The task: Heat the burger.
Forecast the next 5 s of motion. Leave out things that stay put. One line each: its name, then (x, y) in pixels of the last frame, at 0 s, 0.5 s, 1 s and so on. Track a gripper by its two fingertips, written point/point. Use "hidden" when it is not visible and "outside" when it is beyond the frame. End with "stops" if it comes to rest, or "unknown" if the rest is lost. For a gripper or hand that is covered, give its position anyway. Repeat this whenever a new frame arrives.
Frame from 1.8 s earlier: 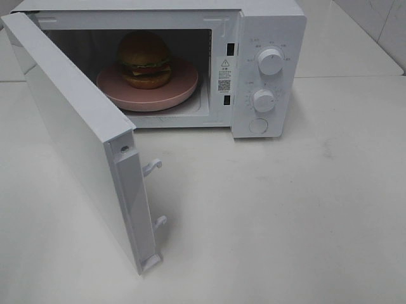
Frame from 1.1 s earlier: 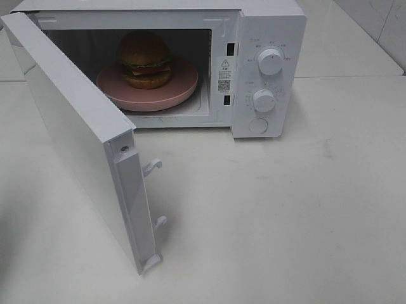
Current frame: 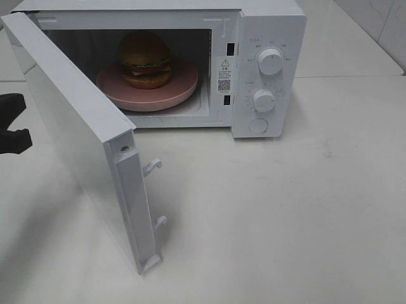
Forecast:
white microwave door: (80, 132) (95, 128) (107, 115) (120, 99) (132, 84) (132, 82) (133, 79) stops
left gripper: (30, 139)/(24, 101) (51, 132)/(51, 97) (90, 121)/(87, 90) (133, 108)/(124, 82) (176, 96)/(162, 75) (197, 88)/(181, 68) (216, 86)/(199, 68) (234, 84)/(216, 67) (245, 83)/(222, 66) (237, 91)/(196, 76) (210, 123)/(144, 105)

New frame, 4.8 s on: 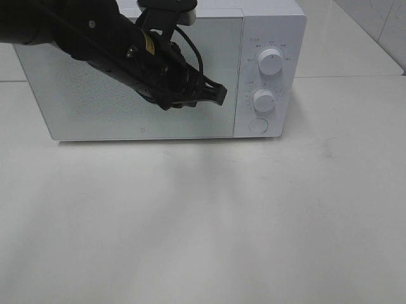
left gripper: (223, 99)/(164, 89) (189, 160)/(114, 129) (141, 212)/(77, 179) (89, 192)/(16, 170) (32, 192)/(0, 172) outside outside outside outside outside outside

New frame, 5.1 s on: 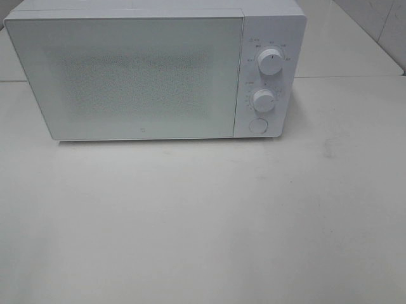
right gripper: outside outside outside outside outside outside outside (368, 91)/(382, 78) (355, 104)/(378, 93) (327, 109)/(354, 101) (295, 110)/(325, 106)

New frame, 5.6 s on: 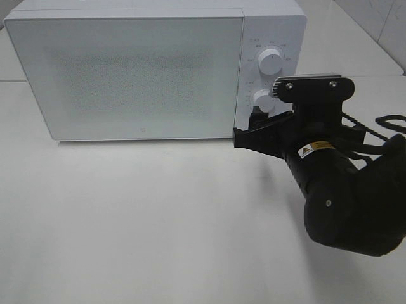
right gripper: (256, 111)/(291, 113) (248, 102)/(282, 104) (245, 96)/(279, 97) (246, 100)/(279, 100) (249, 100)/(277, 101) (253, 98)/(274, 103) (256, 94)/(271, 107) (260, 90)/(266, 111) (263, 90)/(263, 111) stops

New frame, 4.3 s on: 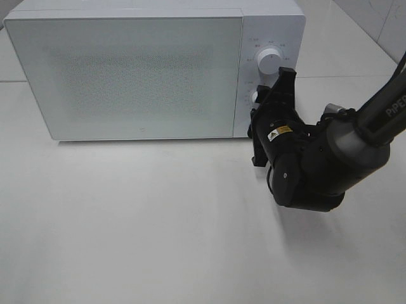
right gripper: (265, 90)/(261, 111) (265, 90)/(260, 111) (266, 90)/(259, 111) (266, 90)/(259, 111) (257, 90)/(250, 123) (258, 98)/(254, 133) (244, 101)/(235, 124) (252, 136)/(236, 163) (260, 153)/(244, 184) outside outside

